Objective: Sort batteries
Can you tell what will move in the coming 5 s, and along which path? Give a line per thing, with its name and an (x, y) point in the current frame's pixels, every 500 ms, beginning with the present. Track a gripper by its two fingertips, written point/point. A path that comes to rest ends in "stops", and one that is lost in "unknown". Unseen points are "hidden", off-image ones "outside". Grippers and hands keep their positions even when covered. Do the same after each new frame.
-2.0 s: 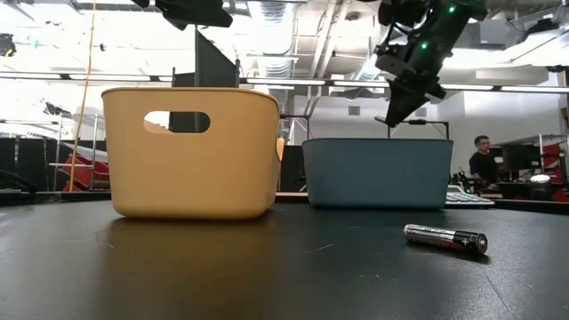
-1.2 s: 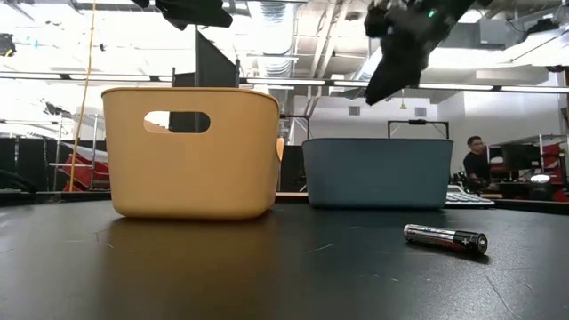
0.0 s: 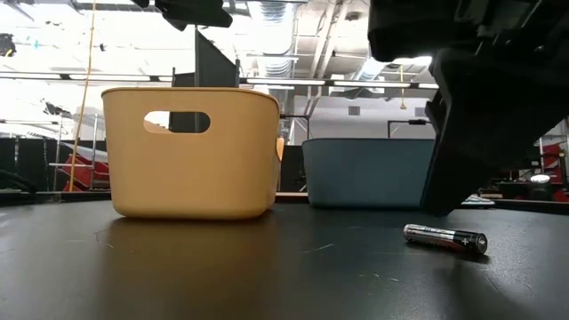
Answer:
black and silver battery: (445, 238) (447, 238) (449, 237) (448, 237) (445, 237) (420, 228) (405, 196) (372, 148) (350, 79) (341, 107) hidden
right gripper: (437, 215)/(423, 206) (459, 252)/(446, 237) (452, 247)/(449, 238) (450, 246)/(448, 238) (446, 246)/(444, 238) (422, 235)/(421, 228) (407, 206)/(405, 197) (373, 154)/(373, 147) (352, 84)/(350, 78) (342, 109)/(341, 106) (341, 120)/(335, 116)

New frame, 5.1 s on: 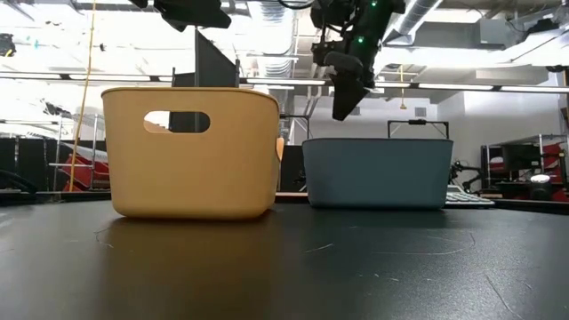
blue plastic bin: (377, 173) (377, 173) (377, 173) (381, 173) (392, 169) (405, 164) (421, 160) stops
left gripper: (230, 21)/(227, 25) (230, 21)/(227, 25) (230, 21)/(227, 25) (230, 21)/(227, 25) (230, 21)/(227, 25) (230, 21)/(227, 25) (231, 21)/(227, 24) (232, 20)/(229, 24) (234, 20)/(230, 25) (256, 47)/(252, 47) (295, 90)/(294, 82)
right gripper: (341, 121)/(334, 117) (340, 132)/(338, 127) (343, 161)/(343, 157) (347, 173)/(346, 169) (361, 170)/(360, 166) (380, 165)/(378, 161) (374, 136)/(367, 131) (406, 112)/(399, 106) (447, 89)/(442, 82) (492, 67)/(488, 58) (531, 49)/(527, 39)

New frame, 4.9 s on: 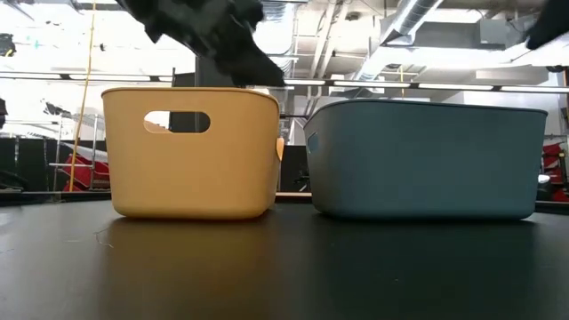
blue plastic bin: (424, 159) (424, 159) (423, 159) (414, 159) (379, 161) (363, 161) (358, 162) stops
left gripper: (284, 84)/(281, 76) (321, 110)/(320, 101) (321, 120)/(316, 113) (309, 119)/(307, 113) (299, 119)/(296, 115) (298, 111)/(291, 108) (298, 93)/(268, 89) (281, 69)/(245, 66) (259, 42)/(223, 42) (237, 16)/(201, 18) (233, 11)/(196, 13)
right gripper: (531, 49)/(527, 39) outside outside (530, 154)/(520, 149) (484, 150)/(475, 146) (464, 148)/(458, 143) (470, 154)/(466, 148) (437, 149)/(434, 142) (394, 140)/(391, 133) (352, 132)/(348, 124) (375, 129)/(370, 123)

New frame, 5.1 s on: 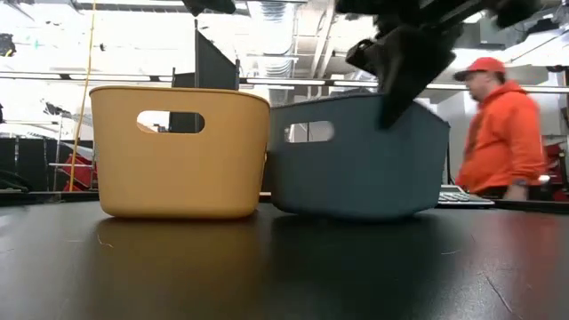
blue plastic bin: (357, 156) (379, 149) (379, 149) (379, 149) (362, 153) (345, 157) (335, 158) (327, 159) stops
yellow plastic bin: (180, 152) (180, 152) (180, 152) (180, 152) (178, 152) (176, 152) (170, 152) (164, 152) stops
left gripper: (233, 11)/(196, 13) (234, 11)/(196, 13) (231, 11)/(193, 14) (195, 40)/(156, 38) (173, 55)/(129, 55) (152, 71)/(101, 71) (139, 88)/(101, 89) (132, 103)/(108, 104) (146, 100)/(114, 100) stops
right gripper: (383, 129)/(378, 123) (443, 80)/(426, 78) (420, 64)/(421, 53) (516, 124)/(511, 118) (487, 149)/(483, 143) (459, 174)/(455, 168) (447, 174)/(443, 169) (430, 157)/(427, 151) (365, 74)/(361, 67) (318, 125)/(315, 118) (325, 140)/(322, 134)

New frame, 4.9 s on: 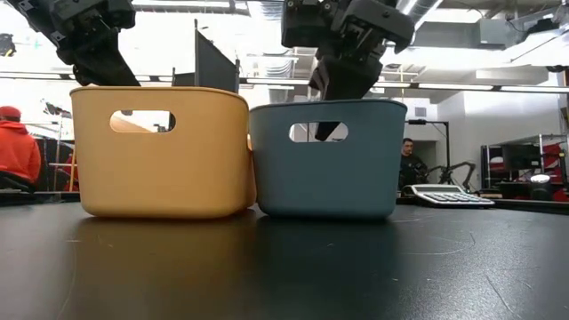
blue plastic bin: (327, 159) (334, 154) (339, 152) (339, 152) (338, 152) (337, 153) stops
yellow plastic bin: (164, 152) (162, 152) (161, 152) (161, 152) (161, 152) (160, 152) (160, 152) (160, 152) (157, 151) (150, 150) (148, 149)
left gripper: (146, 100)/(114, 100) (146, 100)/(114, 100) (146, 100)/(114, 100) (147, 100)/(115, 100) (148, 100)/(116, 100) (148, 100)/(116, 100) (139, 102)/(113, 102) (130, 105)/(111, 104) (136, 108)/(120, 108) (141, 122)/(131, 122) (151, 89)/(143, 87)
right gripper: (320, 140)/(317, 135) (345, 136)/(340, 132) (337, 102)/(331, 96) (390, 114)/(385, 108) (415, 129)/(411, 123) (402, 144)/(397, 138) (394, 133)/(389, 128) (397, 106)/(394, 102) (409, 83)/(406, 79) (416, 73)/(413, 69) (418, 71)/(414, 67)

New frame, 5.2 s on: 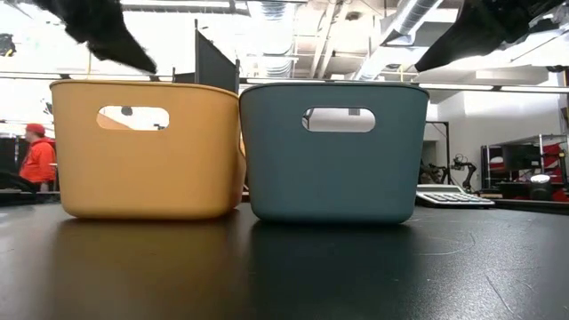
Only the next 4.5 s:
blue plastic bin: (333, 152) (333, 152) (340, 152) (354, 151) stops
yellow plastic bin: (148, 149) (148, 149) (154, 149) (165, 148) stops
left gripper: (155, 71)/(148, 68) (136, 105)/(130, 104) (128, 131)/(123, 133) (140, 99)/(135, 99) (143, 58)/(137, 55) (139, 49)/(133, 45) (128, 57)/(123, 52) (131, 64)/(128, 60) (134, 69)/(132, 66) (134, 69)/(132, 66)
right gripper: (418, 71)/(414, 67) (419, 69)/(416, 64) (421, 67)/(417, 62) (415, 39)/(412, 34) (409, 23)/(406, 16) (432, 39)/(430, 33) (473, 65)/(471, 59) (468, 71)/(465, 65) (464, 76)/(461, 70) (465, 76)/(462, 70)

